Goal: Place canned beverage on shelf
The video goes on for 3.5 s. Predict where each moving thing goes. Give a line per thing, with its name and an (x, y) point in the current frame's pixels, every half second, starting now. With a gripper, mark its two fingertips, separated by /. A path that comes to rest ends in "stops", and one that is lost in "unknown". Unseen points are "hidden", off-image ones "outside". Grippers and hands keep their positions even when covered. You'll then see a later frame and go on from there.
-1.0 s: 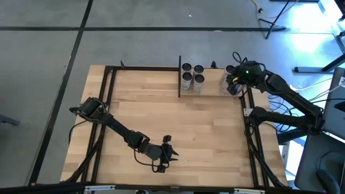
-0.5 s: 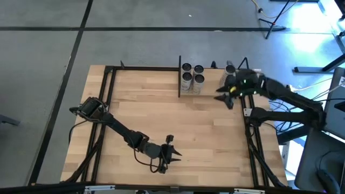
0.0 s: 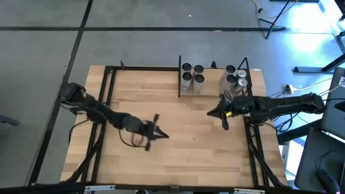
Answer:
robot's left gripper: (170, 139)/(170, 139) (156, 115)/(156, 115) (146, 113)/(146, 113) (142, 110)/(142, 110) (139, 104)/(139, 104) stops
robot's right gripper: (208, 114)/(208, 114) (208, 121)/(208, 120) (213, 118)/(213, 117) stops

